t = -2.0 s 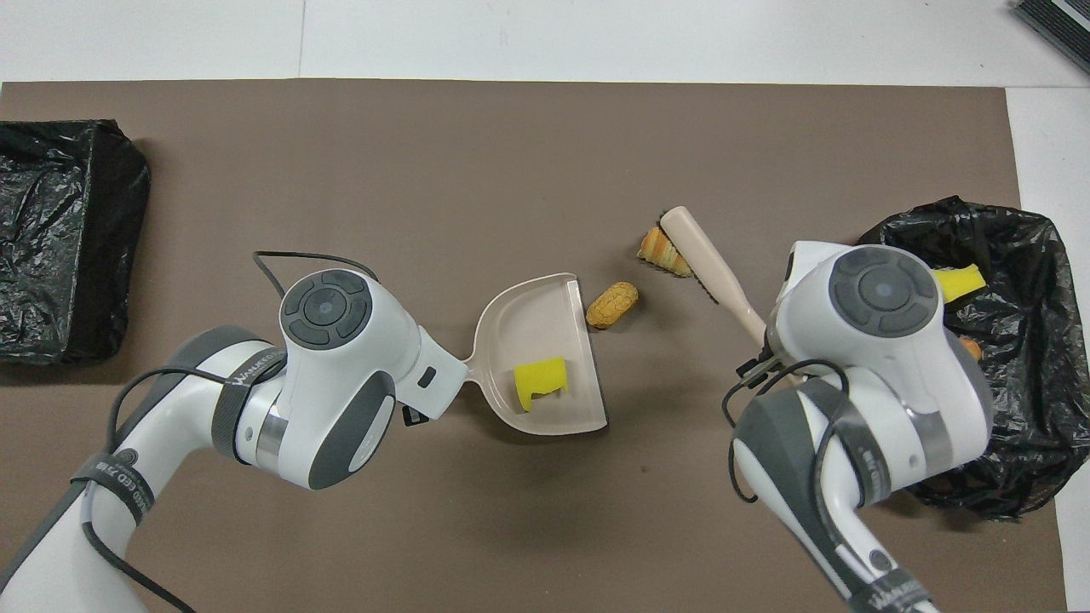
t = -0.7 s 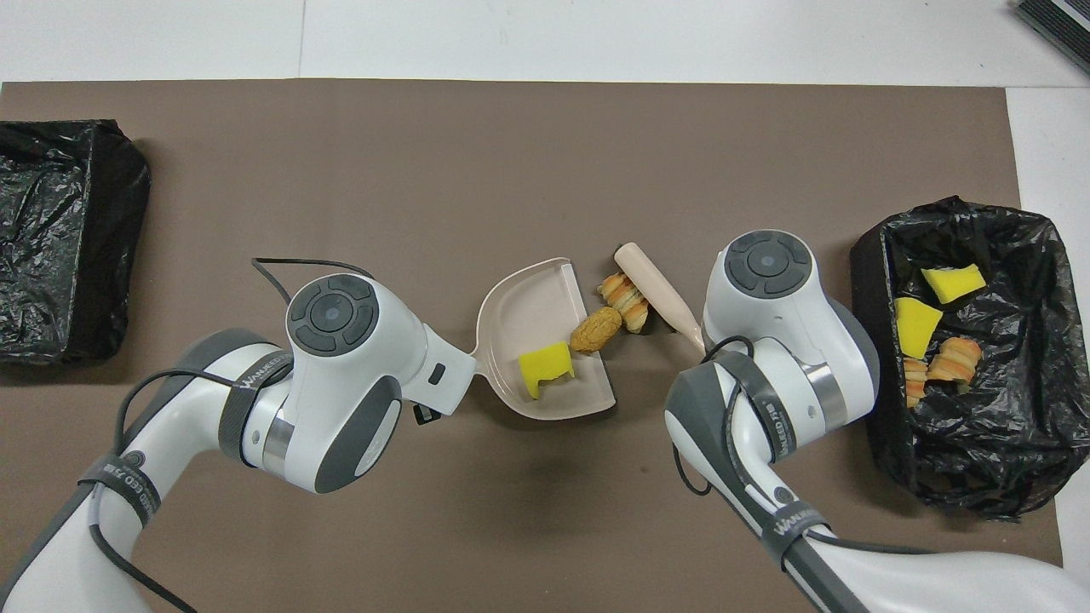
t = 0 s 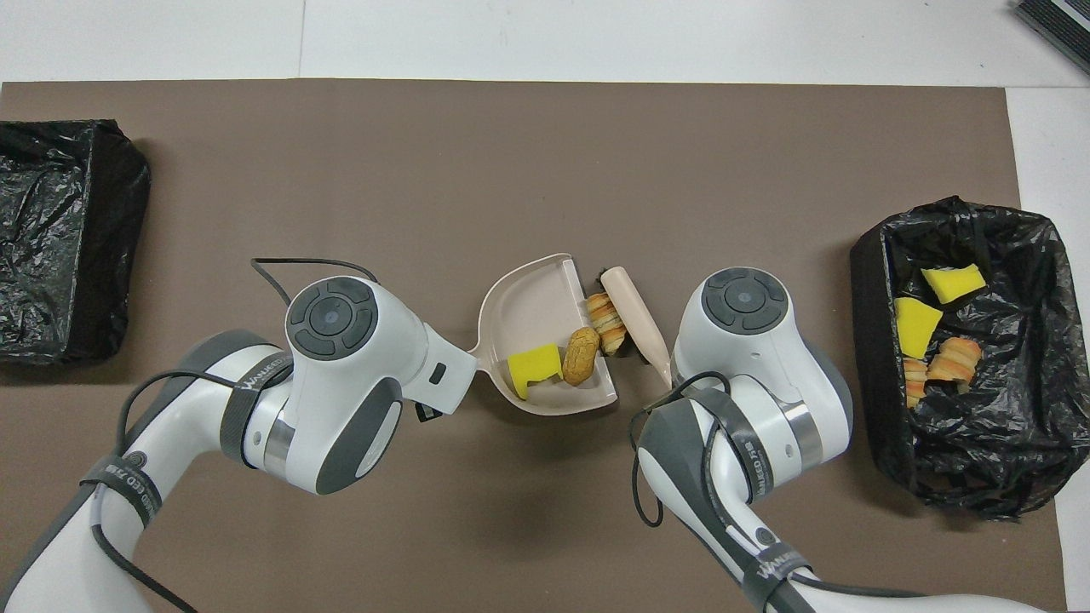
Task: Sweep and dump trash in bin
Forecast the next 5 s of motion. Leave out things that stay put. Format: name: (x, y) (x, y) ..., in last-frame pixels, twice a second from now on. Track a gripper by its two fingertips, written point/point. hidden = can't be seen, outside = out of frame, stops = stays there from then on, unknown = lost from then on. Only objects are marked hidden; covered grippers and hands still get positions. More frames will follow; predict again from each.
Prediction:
beige dustpan: (531, 341) (531, 339) (531, 336) (522, 328) (502, 310) (438, 271) (334, 242) (225, 225) (137, 224) (69, 255) (19, 286)
beige hand brush: (661, 354) (600, 377) (635, 352) (714, 337) (712, 343) (658, 360) (589, 388) (549, 439) (557, 446) stops
yellow sponge piece: (533, 368) (512, 346) (516, 342) (507, 331) (486, 315) (422, 279) (319, 253) (212, 237) (125, 233) (59, 259) (16, 280)
striped croissant piece: (605, 322) (547, 330) (556, 322) (549, 316) (532, 299) (471, 256) (369, 228) (265, 212) (181, 212) (118, 245) (68, 278)
brown oval nugget: (579, 356) (544, 379) (547, 377) (533, 369) (512, 354) (453, 319) (352, 292) (246, 277) (159, 275) (87, 304) (33, 334)
robot's left gripper: (434, 380)/(428, 360) (434, 379)/(428, 358) (435, 375)/(429, 355) (421, 359)/(418, 339) (393, 342)/(390, 321) (321, 317)/(318, 294) (206, 292)/(201, 268) (85, 272)/(81, 248) outside outside outside
robot's right gripper: (695, 408)/(679, 416) (625, 438)/(608, 444) (659, 423)/(641, 429) (739, 406)/(719, 410) (737, 409)/(717, 411) (676, 428)/(655, 430) (601, 461)/(580, 461) (547, 511)/(528, 511) (565, 512)/(547, 512) (569, 514)/(551, 514) (582, 503)/(533, 505)

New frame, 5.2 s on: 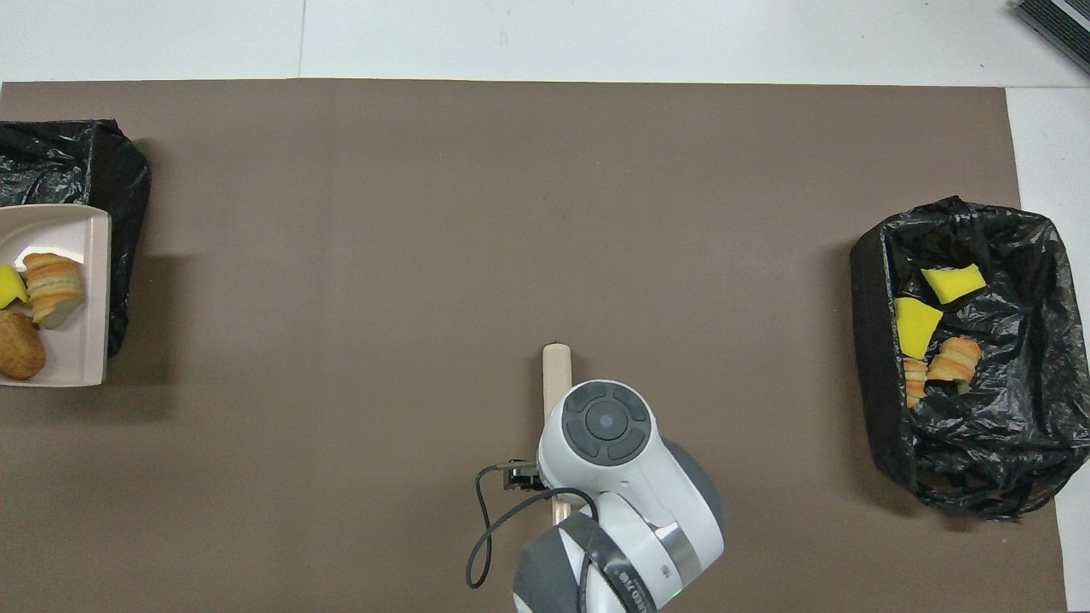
beige dustpan: (3, 296) (0, 286) (0, 276) hidden hidden (0, 208) (122, 247) (246, 301) (323, 327) (355, 290) (361, 230)
yellow sponge piece: (2, 286) hidden hidden (19, 267) (19, 267) hidden (19, 267) hidden hidden hidden hidden
striped croissant piece: (53, 288) (18, 280) (3, 263) (50, 265) (63, 266) (63, 266) (63, 266) hidden hidden hidden hidden
brown oval nugget: (15, 344) (0, 344) (0, 339) (32, 323) (41, 318) (41, 318) (41, 318) (41, 318) hidden hidden hidden
robot's left gripper: outside outside outside outside outside outside outside (108, 306)/(111, 281) (207, 335)/(209, 312) (239, 323)/(235, 301) (277, 304)/(261, 287)
robot's right gripper: (592, 482)/(528, 484) (689, 349)/(620, 353) (799, 255)/(722, 255) (869, 249)/(783, 243) (964, 280)/(863, 271) (997, 288)/(909, 270) (1035, 274)/(938, 272) (1033, 279)/(940, 273) (1031, 280)/(938, 274) (1030, 281)/(937, 274) (1036, 296)/(943, 288)

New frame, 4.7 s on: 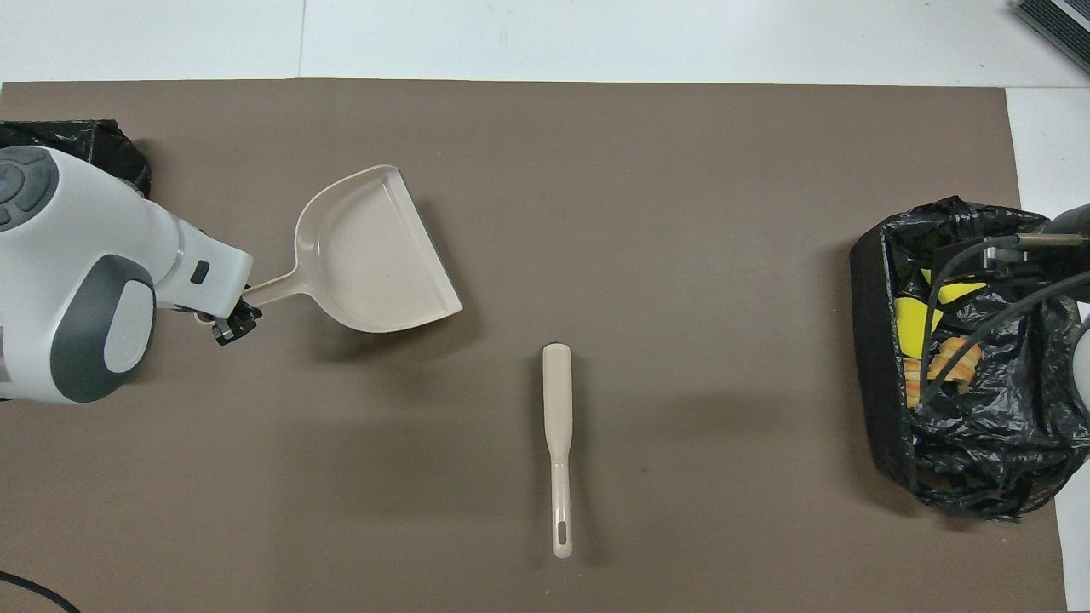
beige dustpan: (359, 261) (363, 208) (426, 177) (488, 165) (545, 189) (556, 202) stops
robot's left gripper: (250, 311)/(241, 290) (297, 292)/(278, 279) (387, 259)/(364, 254) (485, 245)/(464, 243) (543, 267)/(522, 265) (555, 284)/(534, 283) (525, 266)/(458, 270) (403, 226)/(333, 241) (198, 216)/(121, 217) (85, 240)/outside (97, 262)/outside
robot's right gripper: (1029, 282)/(937, 276) (1070, 308)/(973, 307) (1088, 308)/(991, 308) (1088, 308)/(991, 309) (1086, 308)/(989, 309) (1086, 309)/(989, 309) (1085, 309)/(989, 309) (1085, 305)/(988, 305) outside/(998, 304) outside/(1010, 304) outside/(998, 304)

